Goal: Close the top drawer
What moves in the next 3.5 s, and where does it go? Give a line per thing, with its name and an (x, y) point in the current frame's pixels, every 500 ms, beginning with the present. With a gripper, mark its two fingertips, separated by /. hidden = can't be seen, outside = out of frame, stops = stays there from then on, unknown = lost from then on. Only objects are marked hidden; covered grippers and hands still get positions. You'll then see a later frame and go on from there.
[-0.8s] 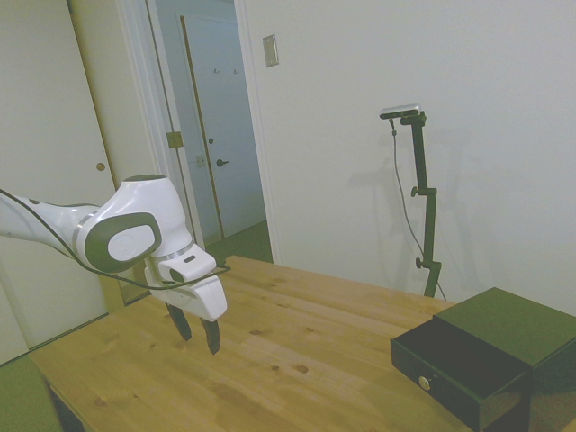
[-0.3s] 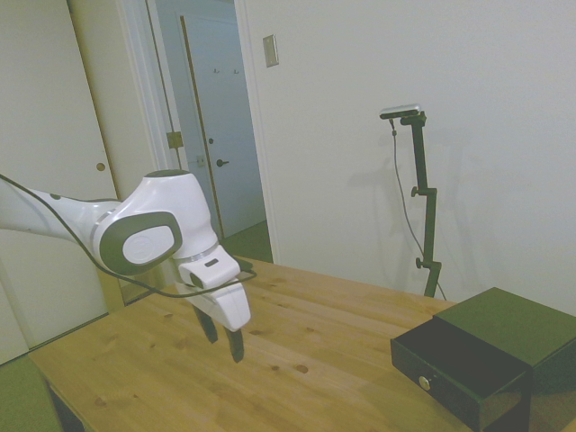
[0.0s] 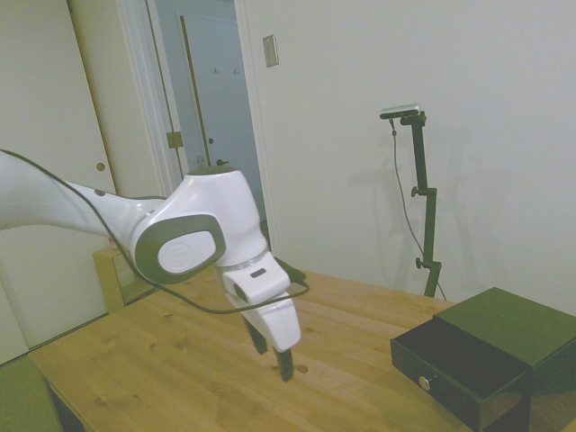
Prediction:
black top drawer with brass knob: (470, 361) (470, 361) (470, 361) (470, 361) (470, 361) (479, 356) (494, 347) (502, 341)
gripper: (288, 374)/(265, 349) (379, 374)/(349, 346) (389, 371)/(358, 345) (386, 368)/(368, 351) (393, 368)/(389, 364) (417, 363)/(417, 363) (433, 350)/(433, 350) (452, 341)/(452, 341)

